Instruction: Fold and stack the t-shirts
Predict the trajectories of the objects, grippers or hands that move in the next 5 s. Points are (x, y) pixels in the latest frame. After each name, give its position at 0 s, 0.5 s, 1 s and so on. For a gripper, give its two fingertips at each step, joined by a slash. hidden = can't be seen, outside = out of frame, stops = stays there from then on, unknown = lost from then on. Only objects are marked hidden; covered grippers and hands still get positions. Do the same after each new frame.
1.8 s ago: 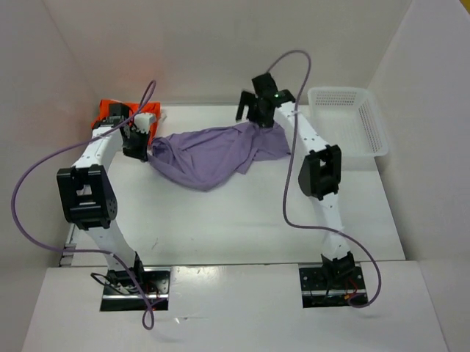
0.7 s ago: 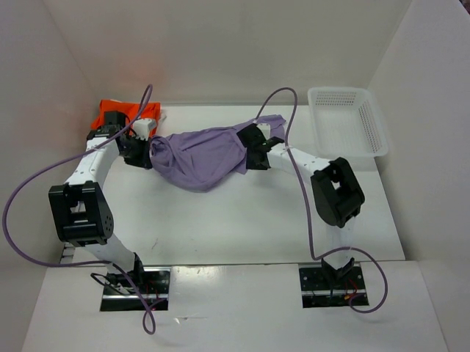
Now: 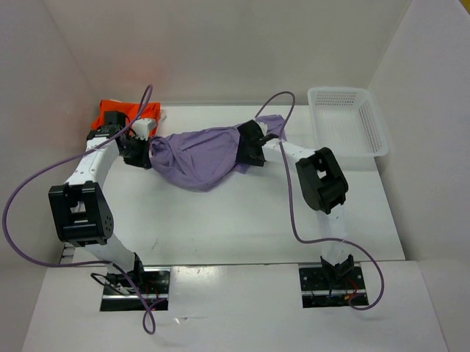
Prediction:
purple t-shirt: (216, 153) (222, 159) (226, 161) (226, 161) (224, 150) (221, 138) (221, 118) (223, 154) (224, 153) (225, 135) (227, 135)
robot's left gripper: (150, 166)/(150, 166) (148, 167)/(148, 167) (148, 174)/(148, 174) (147, 176)/(147, 176) (145, 177)/(145, 177) (142, 179)/(142, 179) (125, 77)/(125, 77) (136, 171)/(136, 171) (135, 178)/(135, 178) (113, 71)/(113, 71) (137, 173)/(137, 173)
robot's right gripper: (240, 162)/(253, 164) (264, 184)/(264, 184) (270, 202)/(292, 215) (273, 177)/(294, 183) (276, 171)/(282, 172) (287, 180)/(287, 180) (317, 60)/(317, 60) (316, 169)/(316, 169) (306, 177)/(306, 177) (349, 75)/(349, 75) (324, 177)/(324, 177)

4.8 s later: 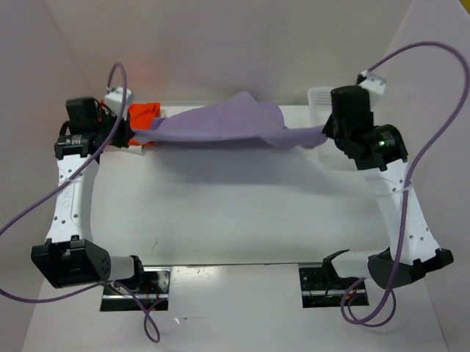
purple t-shirt: (226, 125) (227, 148) (229, 171) (229, 177) (229, 175) (229, 175) (229, 174) (229, 174) (225, 177) (229, 184) (234, 188)
robot's left gripper: (133, 133)/(133, 133) (134, 202)/(134, 202) (134, 191)/(134, 191) (144, 181)/(144, 181) (140, 179)/(141, 180) (119, 172)/(141, 178) (126, 194)/(147, 198) (140, 196)/(140, 196) (121, 207)/(126, 209) (99, 193)/(119, 203) (105, 199)/(126, 210)
robot's right gripper: (335, 125)/(335, 125) (319, 205)/(319, 205) (308, 201)/(308, 201) (304, 185)/(304, 185) (310, 178)/(310, 178) (297, 160)/(315, 166) (290, 201)/(308, 216) (294, 222)/(296, 224) (298, 208)/(298, 208) (311, 212)/(311, 212) (307, 212)/(325, 221)

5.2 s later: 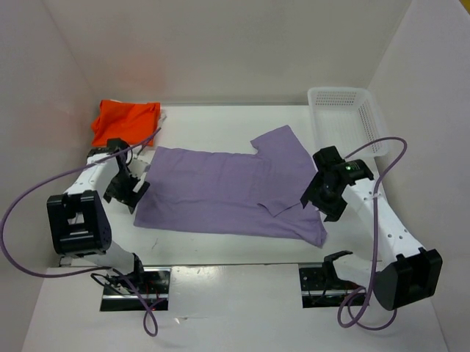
purple t-shirt: (235, 190) (234, 191) (234, 191) (234, 191) (234, 191) (234, 192) (234, 193) (231, 194) (228, 195) (224, 196) (223, 205)
robot's left gripper: (111, 202)/(132, 212) (132, 220)/(136, 222) (112, 195)/(134, 204) (143, 155)/(163, 160) (153, 148)/(173, 154) (156, 145)/(175, 150) (166, 148)/(183, 152) (152, 148)/(170, 149) (160, 149)/(160, 149) (158, 153)/(158, 153) (147, 183)/(147, 183)
robot's right gripper: (306, 207)/(324, 219) (287, 166)/(304, 174) (271, 118)/(289, 122) (274, 130)/(293, 133) (282, 131)/(282, 131) (289, 134)/(289, 134) (296, 136)/(296, 136) (296, 143)/(296, 143) (297, 138)/(297, 138) (304, 164)/(304, 164) (300, 199)/(300, 199)

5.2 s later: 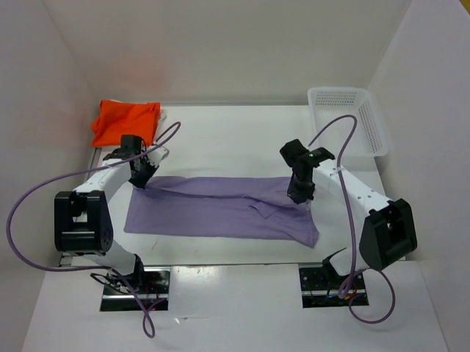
purple t-shirt: (222, 208) (222, 208) (222, 208) (222, 209) (221, 211) (219, 212) (218, 212) (218, 212) (218, 212) (218, 211) (216, 201)
robot's left gripper: (143, 184)/(143, 184) (144, 183)/(144, 183) (115, 181)/(127, 189) (118, 184)/(136, 192) (123, 193)/(140, 199) (120, 192)/(137, 199) (117, 191)/(135, 199) (116, 192)/(135, 199) (112, 187)/(132, 194) (120, 168)/(141, 176) (128, 178)/(136, 181)
robot's right gripper: (297, 202)/(297, 202) (295, 209)/(295, 209) (292, 212)/(301, 213) (260, 190)/(273, 192) (261, 206)/(262, 206) (255, 212)/(258, 212) (262, 203)/(271, 204) (249, 219)/(256, 220) (237, 228)/(246, 228) (294, 180)/(311, 188) (294, 187)/(294, 187)

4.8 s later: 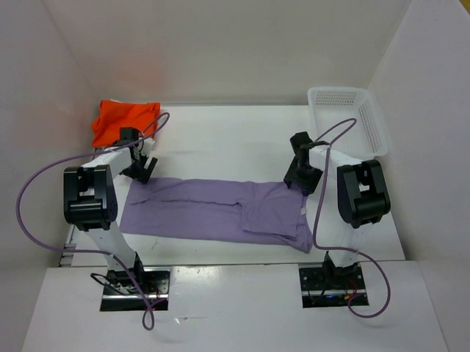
purple t-shirt: (218, 211) (213, 188) (210, 187) (208, 186) (208, 186) (207, 185) (207, 185) (206, 184) (209, 178) (213, 172) (213, 172)
robot's left gripper: (123, 174)/(142, 182) (123, 180)/(133, 185) (124, 196)/(134, 205) (108, 197)/(129, 209) (115, 192)/(137, 200) (113, 198)/(135, 207) (113, 200)/(134, 209) (113, 200)/(135, 210) (119, 196)/(140, 206) (143, 193)/(159, 208) (124, 182)/(147, 191)
robot's right gripper: (291, 188)/(305, 194) (283, 154)/(283, 154) (252, 118)/(272, 120) (292, 106)/(319, 112) (278, 171)/(299, 177) (277, 158)/(294, 167) (282, 158)/(299, 169) (278, 154)/(291, 163) (268, 125)/(268, 125) (258, 109)/(278, 111) (216, 180)/(242, 178)

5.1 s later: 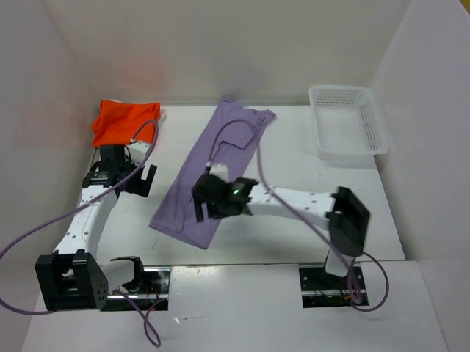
purple t-shirt: (213, 172) (213, 172) (213, 172) (216, 174) (231, 181) (236, 185) (236, 185) (236, 185) (236, 184) (236, 181) (237, 165)
robot's left gripper: (125, 180)/(148, 188) (125, 176)/(149, 184) (126, 176)/(150, 185) (126, 176)/(150, 184) (147, 171)/(166, 188) (195, 206)/(182, 228) (213, 255)/(194, 259) (216, 255)/(202, 258) (214, 254)/(214, 254) (215, 251)/(215, 251) (221, 186)/(221, 186)
robot's right gripper: (201, 215)/(226, 211) (198, 248)/(220, 243) (200, 235)/(220, 233) (212, 240)/(212, 240) (256, 245)/(256, 245) (254, 248)/(272, 252) (254, 250)/(271, 255) (256, 252)/(273, 258) (256, 257)/(272, 261) (258, 250)/(258, 250) (260, 189)/(260, 189)

